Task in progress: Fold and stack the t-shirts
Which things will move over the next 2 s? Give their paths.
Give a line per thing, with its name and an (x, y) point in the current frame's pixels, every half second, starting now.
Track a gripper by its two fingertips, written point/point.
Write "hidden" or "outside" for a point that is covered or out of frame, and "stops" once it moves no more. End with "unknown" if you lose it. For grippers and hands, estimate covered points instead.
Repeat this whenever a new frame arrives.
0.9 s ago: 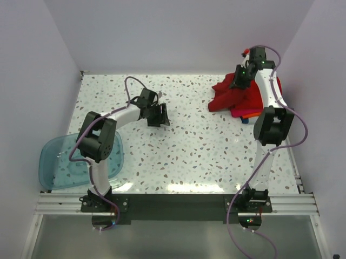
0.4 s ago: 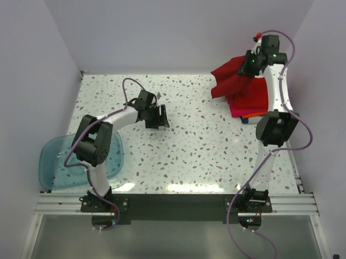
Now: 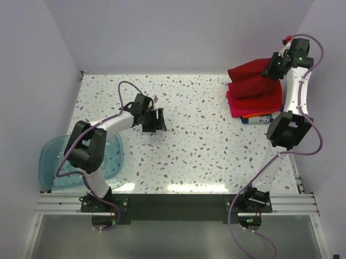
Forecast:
dark red t-shirt: (253, 79) (254, 81) (254, 85) stops
robot's left gripper: (156, 131)/(166, 130) (154, 134)/(165, 132) (152, 131)/(164, 130) (146, 126)/(159, 125) (140, 123)/(154, 123)
robot's right gripper: (262, 74)/(264, 75) (264, 78)/(268, 80) (262, 82)/(279, 89) (248, 83)/(268, 87) (195, 127)/(212, 126)

